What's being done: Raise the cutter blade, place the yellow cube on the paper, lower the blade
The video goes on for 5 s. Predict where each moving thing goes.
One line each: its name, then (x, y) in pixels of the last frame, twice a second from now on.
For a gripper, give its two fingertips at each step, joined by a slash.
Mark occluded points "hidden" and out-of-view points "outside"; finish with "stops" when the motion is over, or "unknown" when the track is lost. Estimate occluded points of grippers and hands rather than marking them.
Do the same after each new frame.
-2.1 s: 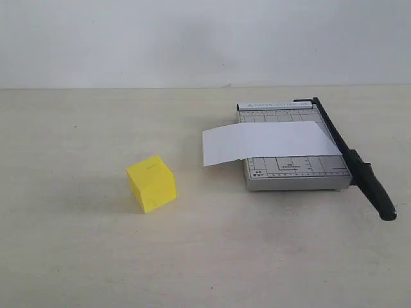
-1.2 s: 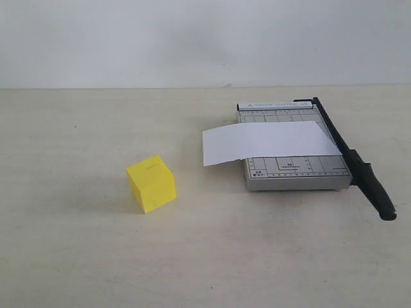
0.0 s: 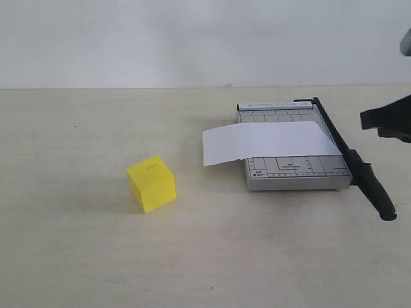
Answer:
black cutter blade with handle: (358, 167) (358, 167) (358, 167) (358, 167) (360, 157) (363, 140) (366, 122) (367, 100) (367, 91) stops
robot's right gripper: (392, 122)/(393, 122) (370, 167)/(406, 167) (366, 190)/(402, 189) (373, 201)/(394, 201) (377, 199)/(391, 199) (389, 160)/(404, 160) (395, 123)/(410, 123) (401, 73)/outside (400, 73)/outside (390, 79)/outside outside

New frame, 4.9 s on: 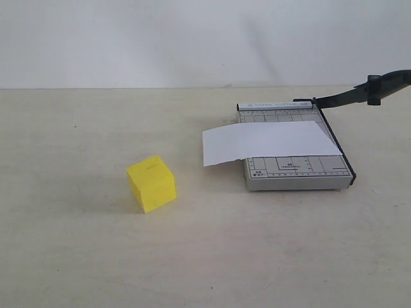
white paper sheet: (268, 141) (268, 141) (268, 141) (268, 141) (268, 141) (277, 141) (287, 140) (296, 139) (299, 138) stops
robot's left gripper: outside outside outside (177, 127)/(178, 128) (246, 88)/(248, 89) (260, 130)/(262, 130) (282, 140)/(284, 140) (296, 139)/(298, 139) (301, 130)/(303, 131) (255, 71)/(258, 71) (155, 101)/(158, 103)

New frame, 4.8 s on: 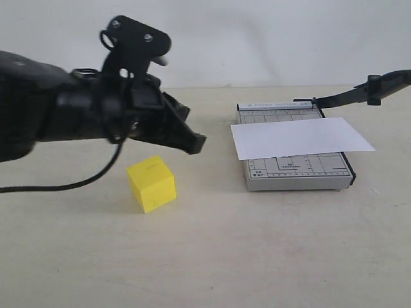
yellow cube: (152, 184) (152, 184) (152, 184) (152, 184) (152, 184) (152, 184) (149, 182) (145, 180) (142, 178) (142, 178) (145, 176)
robot's left gripper: (198, 107)/(201, 108) (40, 100)/(44, 100) (0, 122)/(2, 120) (49, 56)/(52, 57) (101, 153)/(115, 163) (116, 152)/(163, 193) (153, 156)/(189, 200) (160, 150)/(196, 191) (155, 136)/(191, 160) (136, 139)/(178, 151) (142, 169)/(172, 180)

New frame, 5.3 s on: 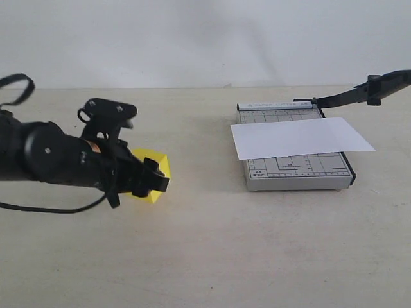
yellow cube: (147, 175) (173, 112) (268, 110) (271, 119) (273, 127) (274, 132) stops
robot's left gripper: (140, 166)/(172, 177) (164, 101)/(196, 117) (264, 99)/(292, 114) (277, 110)/(302, 126) (273, 119)/(296, 137) (270, 110)/(299, 133) (290, 63)/(301, 68) (250, 41)/(252, 42) outside outside outside

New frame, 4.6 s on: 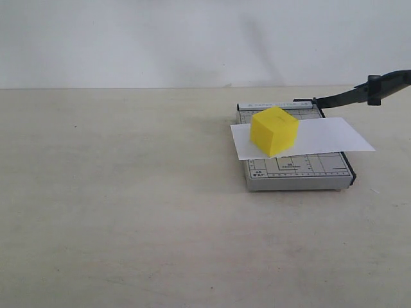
white paper sheet: (299, 138) (299, 138) (299, 138) (299, 138) (299, 138) (298, 138) (295, 138) (291, 138) (288, 139) stops
black cutter blade with handle: (367, 91) (367, 91) (367, 91) (367, 91) (367, 97) (365, 125) (363, 146) (362, 155) (361, 163) stops
robot's right gripper: outside outside (396, 59)/outside (396, 81)/outside (396, 83)/outside (389, 157)/(404, 158) (382, 195)/(397, 196) (379, 207)/(393, 207) (374, 227)/(396, 228) (370, 243)/(401, 244) outside

